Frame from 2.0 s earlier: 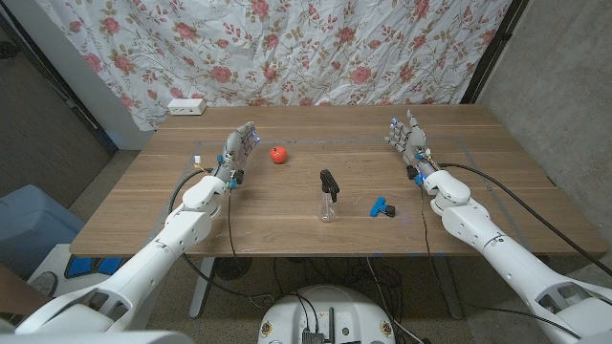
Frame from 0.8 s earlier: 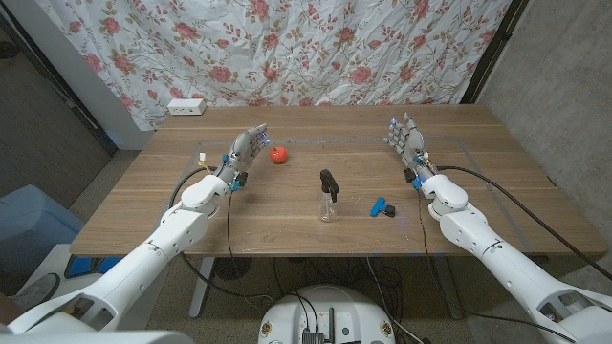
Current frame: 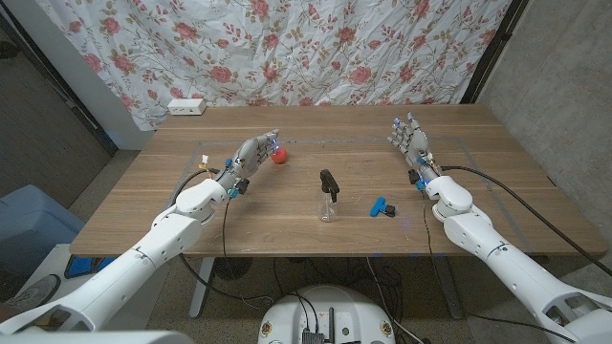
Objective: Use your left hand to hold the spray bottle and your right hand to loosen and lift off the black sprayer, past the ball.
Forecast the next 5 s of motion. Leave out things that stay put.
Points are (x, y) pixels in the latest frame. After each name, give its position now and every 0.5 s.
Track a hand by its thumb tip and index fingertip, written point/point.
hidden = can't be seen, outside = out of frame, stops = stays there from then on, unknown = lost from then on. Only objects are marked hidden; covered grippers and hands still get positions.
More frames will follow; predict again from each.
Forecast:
left robot hand: (274, 140)/(278, 131) (278, 144)/(282, 134) (281, 150)/(286, 139) (285, 157)/(291, 144) (289, 165)/(298, 149) (294, 173)/(304, 155) (298, 180)/(311, 160) (301, 187)/(316, 164) (304, 193)/(321, 169) (306, 198)/(323, 172) (311, 201)/(328, 175)

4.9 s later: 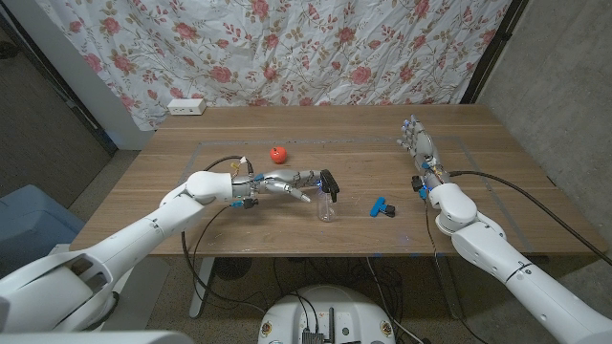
clear plastic bottle: (327, 204) (327, 204) (327, 204) (327, 204) (328, 204) (329, 204) (330, 201) (329, 193) (328, 184) (330, 178) (334, 175)
black trigger sprayer: (329, 184) (329, 184) (329, 184) (329, 184) (331, 184) (333, 181) (334, 175) (334, 166) (334, 155) (336, 149) (341, 145)
left robot hand: (310, 201)/(326, 174) (314, 204)/(333, 177) (318, 205)/(337, 180) (320, 207)/(341, 186) (324, 210)/(342, 191) (326, 210)/(341, 193) (328, 206)/(340, 190) (329, 197)/(339, 182) (329, 188)/(338, 173) (332, 182)/(339, 167) (336, 178)/(343, 164)
right robot hand: (398, 141)/(405, 121) (400, 143)/(409, 122) (401, 143)/(410, 123) (403, 144)/(413, 124) (406, 145)/(415, 125) (408, 145)/(417, 125) (409, 144)/(419, 123) (408, 139)/(418, 118) (406, 131)/(415, 110) (402, 122)/(408, 101) (402, 117)/(401, 96)

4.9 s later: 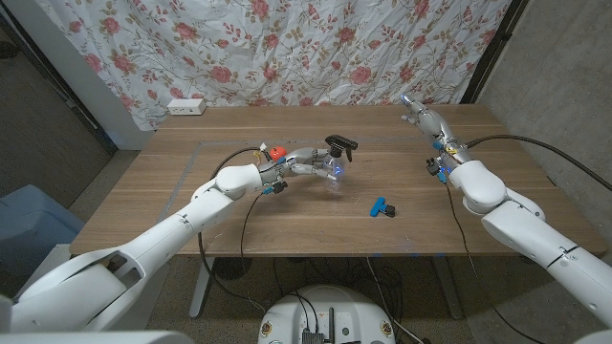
clear plastic bottle: (334, 175) (337, 173) (338, 172) (339, 172) (341, 172) (343, 171) (345, 171) (347, 172) (348, 173) stops
black trigger sprayer: (340, 145) (344, 144) (347, 143) (349, 143) (351, 143) (354, 143) (356, 143) (357, 143) (359, 146) stops
left robot hand: (336, 179)/(342, 164) (339, 177)/(345, 163) (340, 176)/(346, 162) (341, 175)/(348, 161) (343, 174)/(350, 161) (345, 174)/(352, 161) (346, 173)/(354, 161) (348, 174)/(355, 161) (349, 176)/(357, 163) stops
right robot hand: (402, 118)/(403, 97) (402, 113)/(395, 94) (387, 110)/(384, 95) (370, 115)/(373, 100) (362, 126)/(366, 108) (360, 134)/(362, 115) (358, 140)/(359, 120) (357, 145)/(357, 125) (358, 149)/(355, 131) (362, 152)/(355, 135) (363, 154)/(356, 138)

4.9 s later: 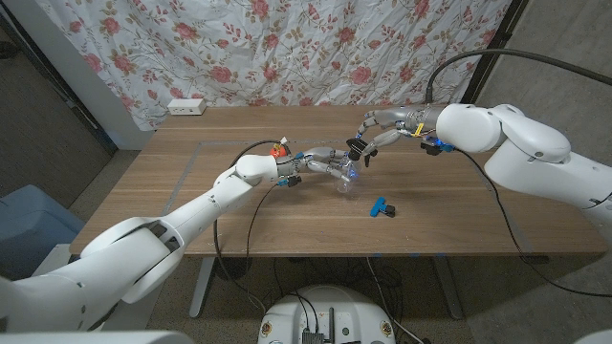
right robot hand: (363, 154)/(356, 138) (363, 154)/(355, 138) (364, 151)/(354, 139) (366, 147)/(354, 140) (367, 146)/(355, 142) (368, 145)/(357, 145) (369, 143)/(359, 145) (370, 139)/(358, 139) (368, 136)/(359, 131) (364, 133)/(363, 125) (360, 128)/(368, 123)

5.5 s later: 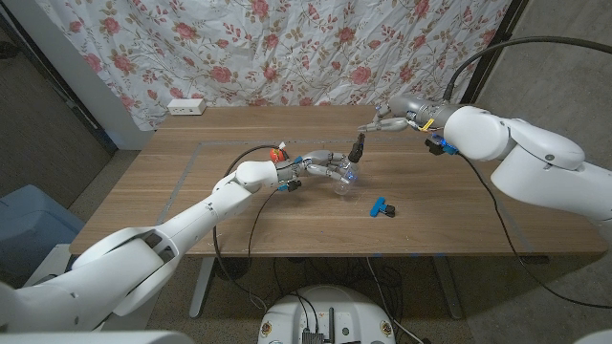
right robot hand: (358, 129)/(374, 123) (355, 133)/(375, 127) (352, 136)/(373, 130) (348, 140)/(370, 133) (347, 143)/(368, 135) (348, 146)/(367, 136) (352, 151)/(366, 137) (354, 154)/(364, 139) (358, 155)/(362, 140) (362, 153)/(360, 141) (364, 150)/(358, 142)

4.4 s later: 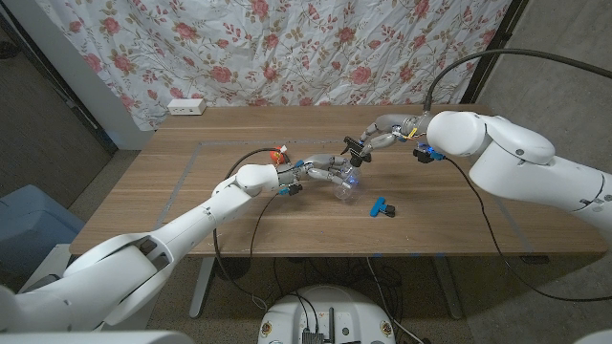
right robot hand: (361, 154)/(361, 140) (364, 151)/(359, 142) (366, 148)/(357, 143) (368, 145)/(356, 142) (370, 142)/(356, 137) (369, 138)/(361, 131) (366, 138)/(363, 130) (362, 138)/(364, 131) (358, 139)/(365, 132) (355, 144)/(364, 136) (356, 150)/(364, 140)

